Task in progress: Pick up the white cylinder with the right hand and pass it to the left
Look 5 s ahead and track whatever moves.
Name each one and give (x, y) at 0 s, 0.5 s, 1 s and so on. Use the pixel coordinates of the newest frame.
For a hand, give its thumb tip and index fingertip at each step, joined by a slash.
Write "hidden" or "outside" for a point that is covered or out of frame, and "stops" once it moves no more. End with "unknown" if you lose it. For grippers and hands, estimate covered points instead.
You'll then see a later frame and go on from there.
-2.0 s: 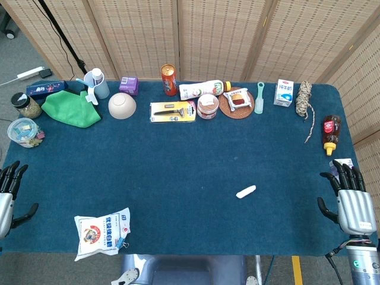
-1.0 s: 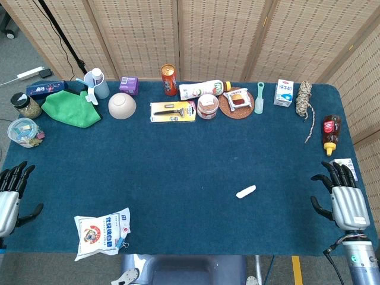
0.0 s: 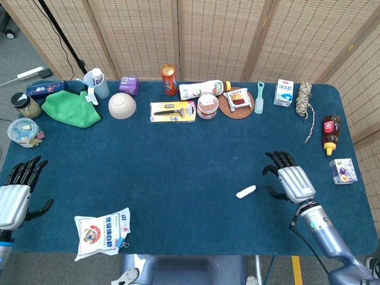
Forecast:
white clay cylinder: (246, 192) (246, 192) (246, 192) (246, 192) (246, 192) (247, 193) (247, 193) (243, 192) (233, 189) (218, 188) (210, 191)
left robot hand: (52, 200)/(47, 161) (52, 200)/(47, 161) (50, 201)/(46, 161) (47, 201)/(42, 162) (45, 201)/(40, 162) (44, 201)/(38, 162) (46, 200)/(42, 162) (65, 195)/(69, 162) (106, 195)/(118, 172) (137, 197)/(145, 185) (154, 197)/(163, 187)
right robot hand: (268, 187)/(264, 174) (261, 186)/(257, 176) (255, 188)/(251, 180) (253, 190)/(249, 184) (252, 192)/(249, 186) (252, 193)/(249, 187) (251, 194)/(249, 188) (248, 194)/(246, 188) (238, 191)/(237, 185) (223, 191)/(223, 185) (214, 194)/(214, 187)

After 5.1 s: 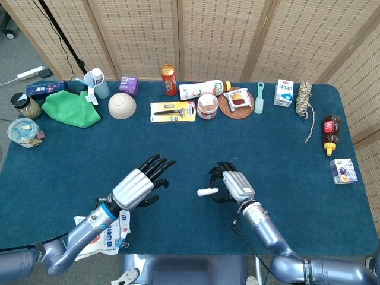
white clay cylinder: (208, 191) (202, 193) (198, 195) (195, 197) (192, 198) (193, 199) (193, 198) (195, 196) (197, 195) (199, 192) (200, 189)
left robot hand: (158, 197)/(166, 187) (170, 199)/(180, 188) (176, 201)/(188, 190) (180, 202)/(192, 192) (183, 204)/(192, 195) (186, 204)/(193, 197) (187, 203)/(192, 197) (187, 201)/(192, 195) (188, 198)/(191, 193) (187, 195)/(191, 191) (181, 190)/(183, 186)
right robot hand: (213, 195)/(212, 188) (207, 196)/(207, 189) (203, 198)/(203, 191) (199, 200)/(199, 192) (197, 201)/(197, 194) (197, 202)/(197, 195) (198, 202)/(198, 195) (200, 200)/(201, 193) (204, 198)/(204, 191) (208, 196)/(209, 190) (216, 194)/(217, 188)

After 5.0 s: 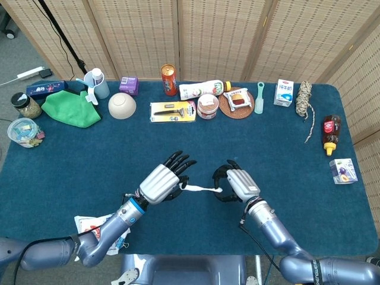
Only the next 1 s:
white clay cylinder: (200, 189) (188, 182) (173, 171)
left robot hand: (181, 190)/(183, 186) (173, 184)/(176, 180) (159, 173)/(161, 169)
right robot hand: (216, 194)/(217, 188) (222, 192)/(223, 186) (233, 193)/(235, 188)

